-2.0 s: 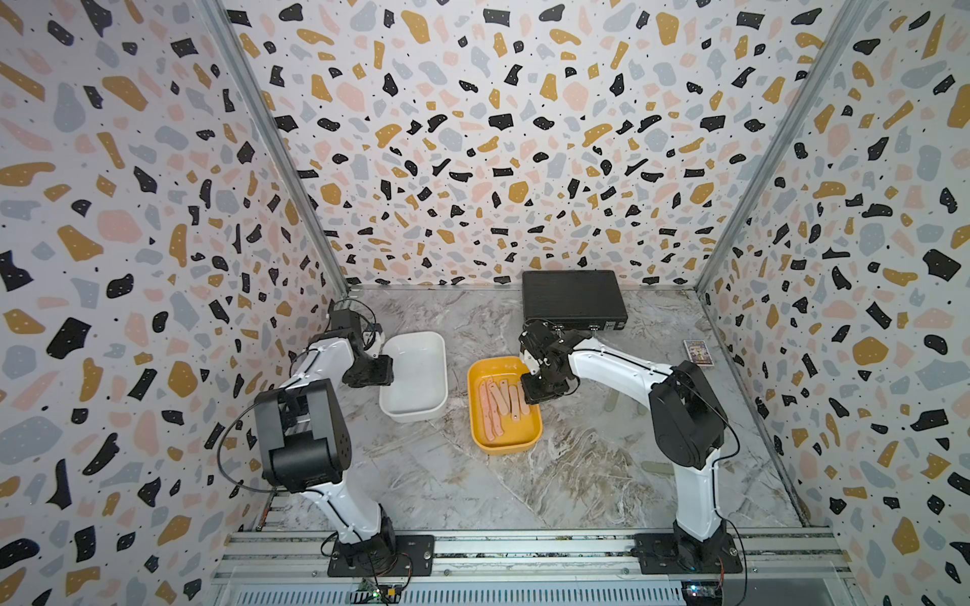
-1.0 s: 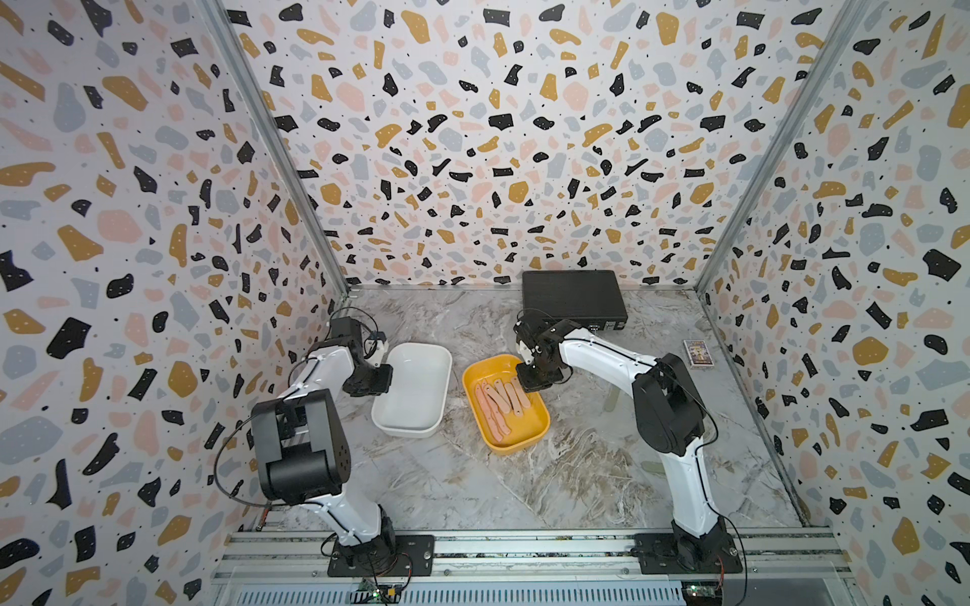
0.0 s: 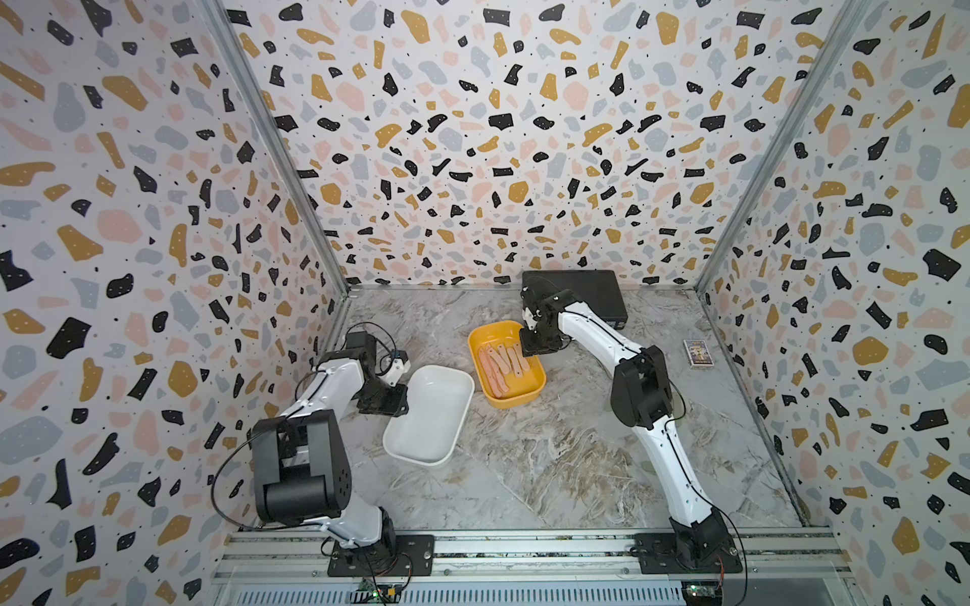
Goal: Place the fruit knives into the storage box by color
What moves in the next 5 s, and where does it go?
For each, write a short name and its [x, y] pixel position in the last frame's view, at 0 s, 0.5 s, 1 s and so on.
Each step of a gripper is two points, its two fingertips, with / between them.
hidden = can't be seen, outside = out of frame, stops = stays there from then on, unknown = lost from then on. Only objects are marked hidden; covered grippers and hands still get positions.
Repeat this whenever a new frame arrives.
white storage box: [429, 415] [429, 415] [429, 415] [429, 415] [432, 418] [446, 438] [456, 452] [458, 454] [458, 454] [461, 453] [480, 459]
left gripper: [396, 412]/[403, 411] [395, 395]/[401, 388] [403, 384]/[411, 374] [415, 376]/[421, 370] [432, 381]/[438, 377] [444, 404]/[449, 399] [458, 420]/[463, 416] [462, 413]/[469, 407] [453, 384]/[460, 376] [458, 368]/[463, 361] [469, 362]/[476, 358]
right gripper: [529, 355]/[538, 351] [504, 373]/[514, 373] [477, 398]/[487, 401] [483, 411]/[494, 414] [493, 405]/[504, 408] [494, 405]/[505, 408] [501, 416]/[511, 420] [505, 424]/[514, 429] [499, 425]/[508, 429] [506, 433]/[513, 436] [526, 433]/[534, 436]

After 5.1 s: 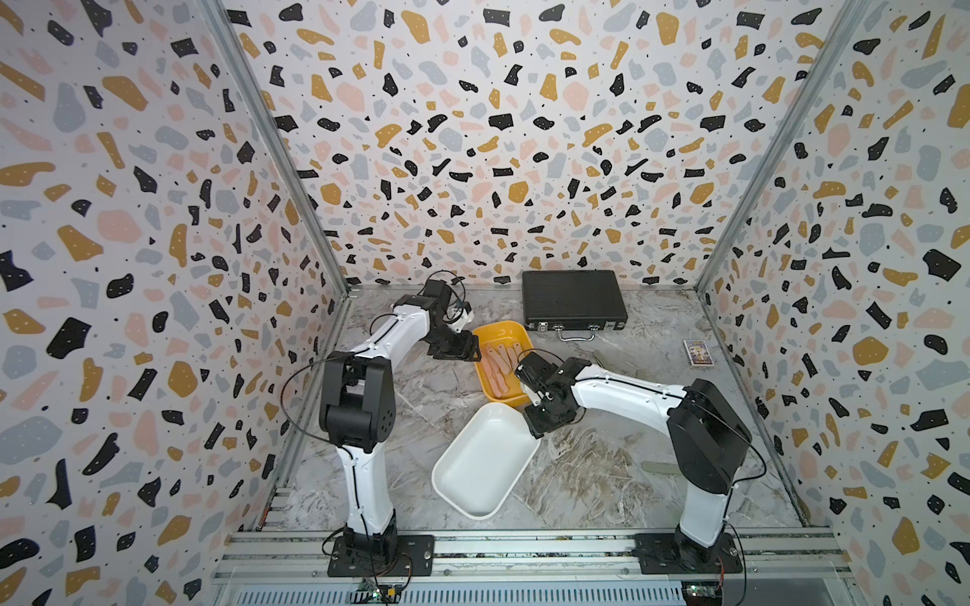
white storage box: [487, 461] [510, 456] [525, 450] [537, 443] [537, 429] [538, 426] [537, 426] [535, 424] [542, 422] [548, 411] [544, 398]
yellow storage box with pink knives: [506, 364] [504, 364] [490, 371] [474, 378] [467, 382] stops
left gripper: [473, 361]/[480, 358] [478, 373]/[485, 370] [461, 379]/[468, 377] [442, 387]/[450, 385] [434, 393]/[441, 391] [439, 365]/[446, 355] [474, 371]/[480, 362] [486, 376]/[490, 368] stops
right gripper: [532, 432]/[540, 435] [558, 432]/[566, 435] [571, 427]/[579, 430] [578, 416]/[585, 419] [558, 391]/[566, 393] [560, 380]/[570, 381] [565, 420]/[576, 421] [564, 420]/[573, 422] [565, 402]/[574, 403] [565, 379]/[574, 380] [565, 370]/[576, 370]

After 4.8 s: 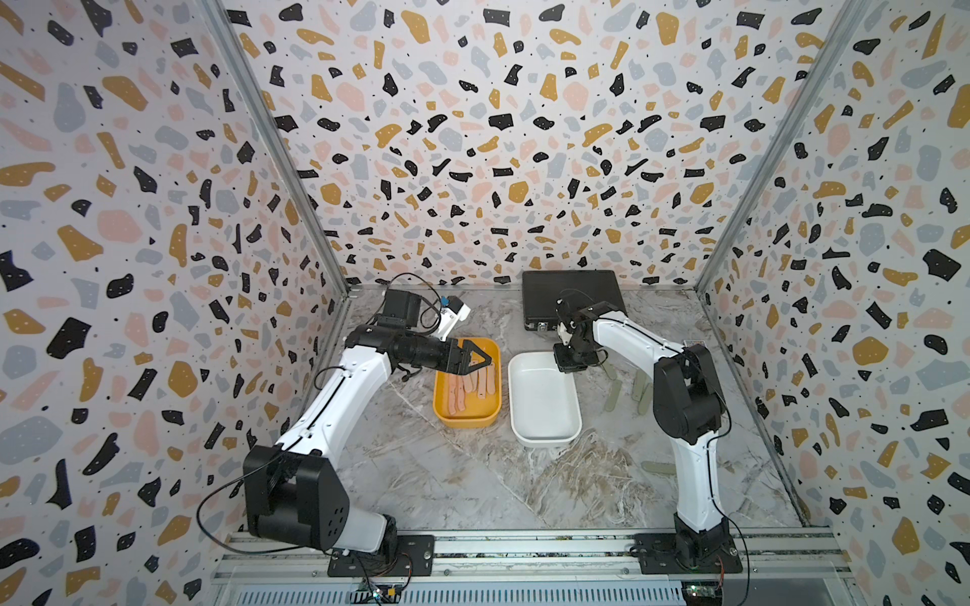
left gripper: [488, 367]/[493, 359] [493, 374]/[496, 367] [494, 374]/[497, 367] [494, 374]/[497, 367] [497, 377]/[500, 370] [502, 382]/[505, 375] stops
right gripper: [562, 370]/[571, 370] [568, 371]/[580, 371] [599, 385]/[613, 385] [603, 394]/[619, 394] [603, 398]/[618, 398] [604, 399]/[616, 399] [602, 402]/[613, 402] [598, 406]/[609, 406] [597, 410]/[607, 410] stops

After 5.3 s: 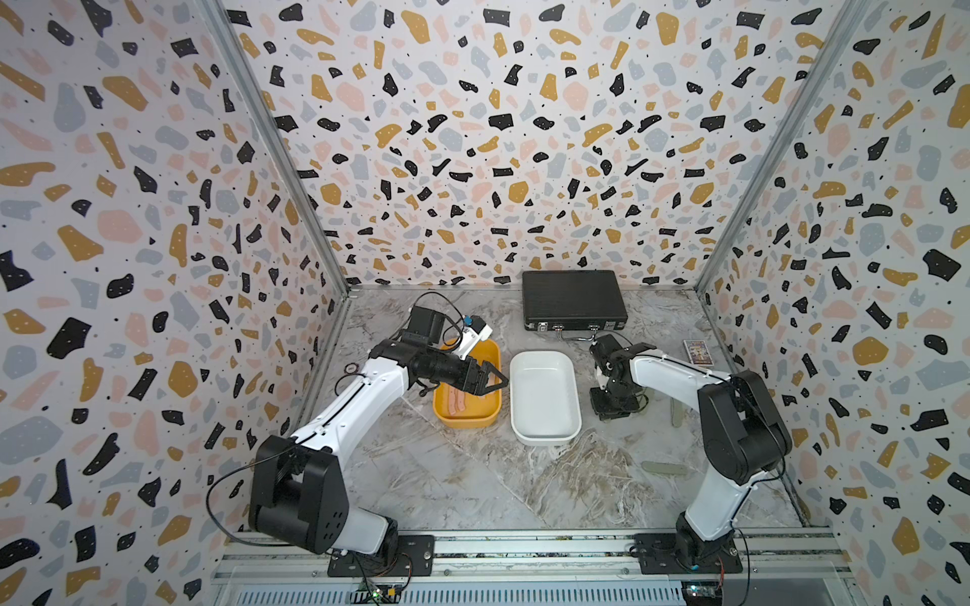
left gripper: [506, 386]/[509, 379] [500, 383]/[503, 376] [484, 372]/[488, 365] [481, 370]/[485, 362] [485, 371]/[488, 364] [490, 373]/[493, 367] [496, 376]/[499, 370] stops
right gripper: [599, 415]/[609, 415] [591, 394]/[600, 395] [556, 388]/[565, 390] [537, 394]/[547, 394] [546, 390]/[557, 390] [569, 378]/[582, 378] [593, 367]/[606, 367] [600, 383]/[614, 383] [602, 379]/[614, 379] stops

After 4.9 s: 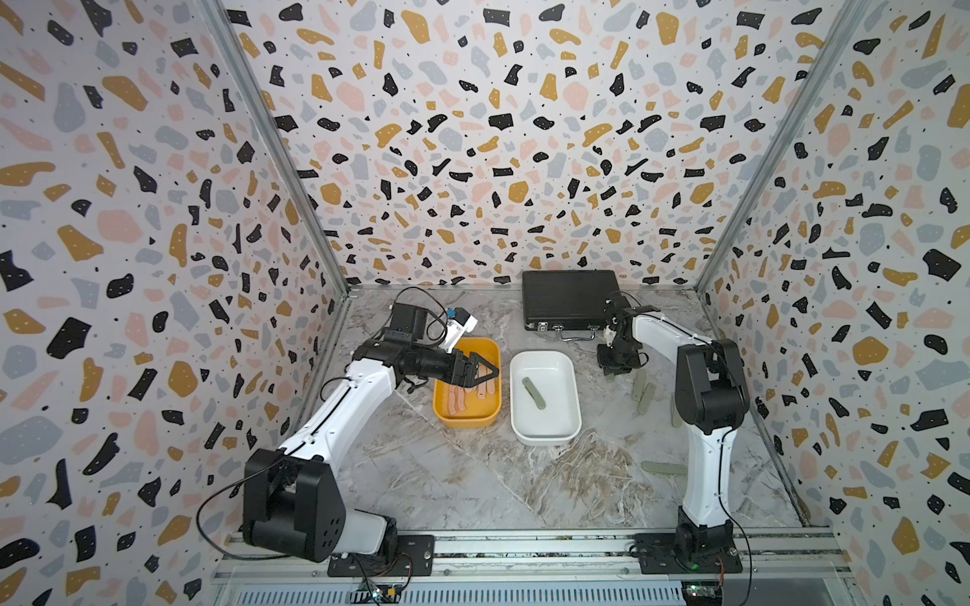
right gripper: [605, 371]/[614, 371] [599, 394]/[608, 394] [596, 406]/[605, 406] [596, 409]/[605, 410] [596, 411]/[605, 412] [596, 411]/[605, 411] [594, 398]/[604, 399] [573, 382]/[582, 384] [545, 386]/[554, 387] [538, 393]/[547, 393] [540, 396]/[550, 394]

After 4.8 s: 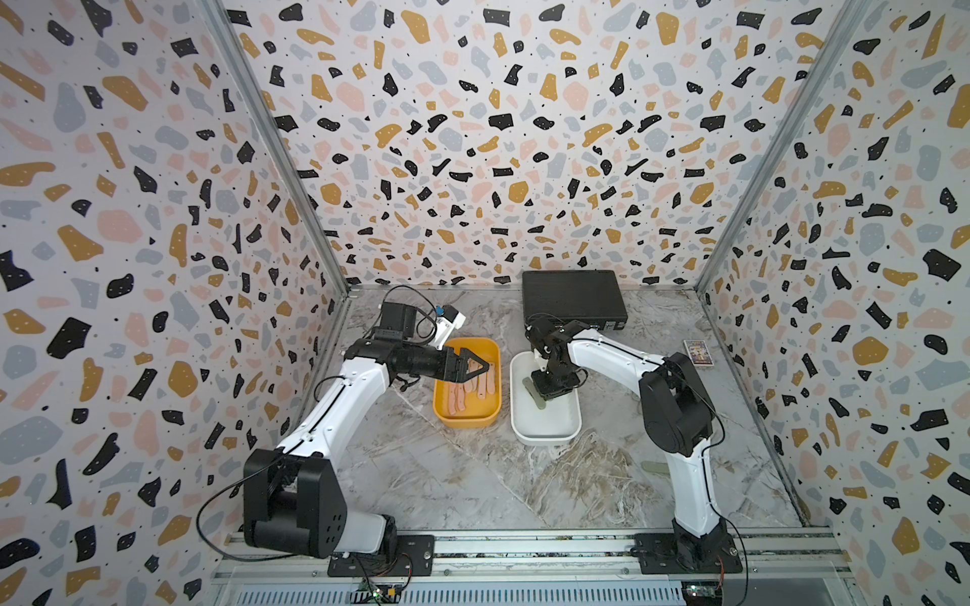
green fruit knife: [638, 386] [638, 386] [638, 386] [638, 386] [638, 386] [638, 386] [638, 386] [631, 388] [615, 392] stops
left gripper: [485, 371]/[490, 365] [485, 371]/[490, 365] [488, 369]/[492, 363] [506, 359]/[509, 352] [510, 365]/[513, 358] [513, 370]/[516, 364] stops
right gripper: [540, 395]/[549, 394] [541, 397]/[553, 394] [555, 386]/[567, 384] [598, 379]/[610, 379] [613, 375]/[627, 377] [628, 372]/[643, 374] [632, 377]/[643, 378] [625, 382]/[635, 382] [609, 386]/[619, 386] [602, 388]/[614, 388] [600, 385]/[614, 385]

